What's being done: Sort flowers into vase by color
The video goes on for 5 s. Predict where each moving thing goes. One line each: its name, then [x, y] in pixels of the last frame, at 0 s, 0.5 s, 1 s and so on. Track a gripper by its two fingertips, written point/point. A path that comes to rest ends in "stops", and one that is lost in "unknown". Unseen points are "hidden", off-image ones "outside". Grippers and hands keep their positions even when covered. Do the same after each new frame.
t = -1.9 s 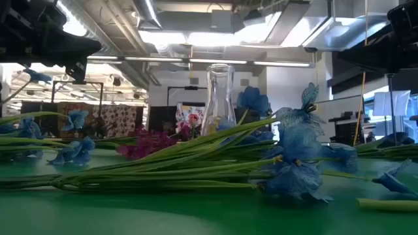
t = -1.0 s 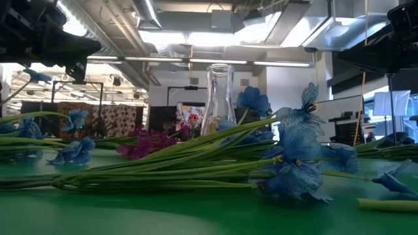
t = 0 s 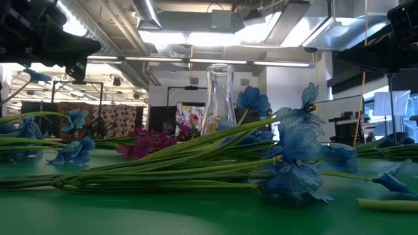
robot's right gripper: [337, 56]/[337, 56] [337, 56]/[337, 56] [342, 30]/[341, 31] [336, 32]/[335, 33] [330, 40]/[330, 41] [328, 54]/[329, 55] [342, 101]/[351, 104] [322, 122]/[341, 125] [320, 139]/[340, 142] [327, 142]/[348, 145] [332, 150]/[353, 154]

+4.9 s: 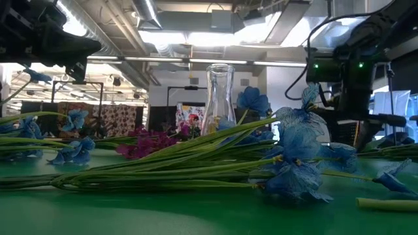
dark tulip with green leaf: [361, 147] [358, 147] [356, 147] [335, 121] [300, 61] [274, 29] [239, 29] [221, 41] [210, 53] [209, 66] [207, 79]
robot's right gripper: [331, 149]/[352, 153] [334, 149]/[348, 152] [338, 149]/[339, 149] [335, 133]/[335, 133] [300, 54]/[300, 54] [273, 16]/[273, 16] [240, 23]/[240, 23] [220, 38]/[220, 38] [214, 58]/[214, 58] [216, 73]/[219, 75] [230, 55]/[235, 60]

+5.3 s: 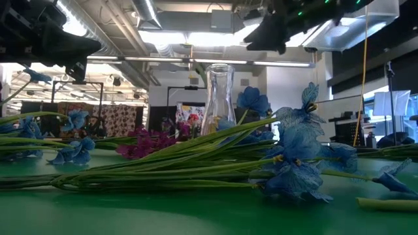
pink tulip: hidden hidden hidden hidden hidden hidden [320, 129] [305, 88] [279, 19] [256, 3] [234, 9]
robot's left gripper: [99, 45]/[99, 45] [99, 42]/[99, 42] [100, 30]/[100, 30] [108, 42]/[108, 42] [108, 42]/[108, 42] [106, 39]/[106, 39] [106, 40]/[102, 33] [114, 27]/[104, 12] [135, 32]/[129, 17] [142, 47]/[140, 34] [143, 48]/[142, 37]
robot's right gripper: [245, 40]/[248, 48] [290, 63]/[292, 72] [315, 92]/[320, 95] [323, 133]/[329, 133] [324, 148]/[331, 147] [324, 156]/[330, 156] [320, 143]/[320, 143] [283, 67]/[283, 67] outside outside outside

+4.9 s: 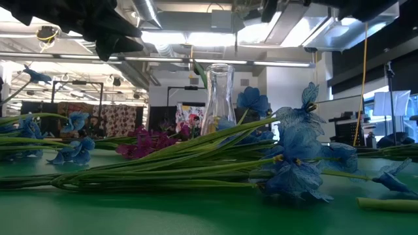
pink tulip: [236, 7] [225, 18] [219, 29] [218, 39] [220, 48] [222, 57] [222, 63] stops
robot's left gripper: [143, 48]/[142, 36] [143, 48]/[142, 37] [142, 50]/[141, 37] [140, 55]/[139, 43] [140, 55]/[139, 43] [140, 55]/[139, 44] [140, 56]/[140, 44] [138, 59]/[138, 48] [121, 99]/[121, 93] [105, 125]/[102, 123] [96, 147]/[92, 149]
robot's right gripper: outside outside [217, 4]/[217, 7] [217, 13]/[217, 25] [221, 17]/[220, 35] [223, 31]/[222, 46] [229, 49]/[227, 60] [263, 67]/[259, 75] [284, 56]/[282, 64] [288, 36]/[285, 47] [285, 38]/[282, 49]

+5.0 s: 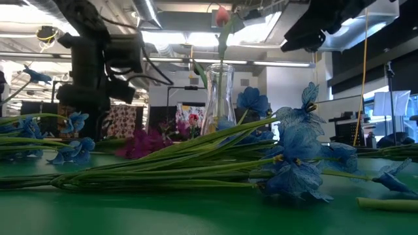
magenta flower bunch: [135, 144] [135, 141] [147, 121] [161, 61] [167, 4] [181, 1] [199, 1] [205, 1] [208, 1] hidden [233, 1]
robot's left gripper: [96, 147]/[92, 149] [93, 152]/[90, 153] [112, 129]/[112, 129] [147, 68]/[147, 67] [173, 3]/[173, 3] outside outside outside outside outside outside
robot's right gripper: [285, 38]/[282, 49] [283, 34]/[279, 45] [283, 34]/[279, 45] [277, 9]/[273, 23] outside outside outside outside outside outside outside

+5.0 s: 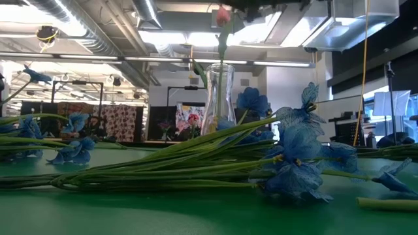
magenta flower bunch: [233, 1] [234, 5] [234, 23] [227, 42] [222, 54] [220, 56] [219, 56] [213, 64] [207, 70] [203, 73] [202, 73]
robot's left gripper: outside outside [166, 11]/[167, 3] [166, 16]/[167, 7] [167, 22]/[168, 14] [167, 23]/[168, 14] [167, 23]/[168, 14] [167, 24]/[167, 16] [166, 25]/[167, 17] [166, 28]/[167, 20] [166, 29]/[166, 21]
robot's right gripper: outside [232, 29]/[232, 29] [231, 52]/[231, 52] [224, 77]/[224, 77] [217, 86]/[217, 86] [216, 91]/[216, 91] [217, 90]/[217, 90] [212, 94]/[212, 95] [212, 104]/[212, 105] [212, 98]/[214, 103] [226, 91]/[228, 96]

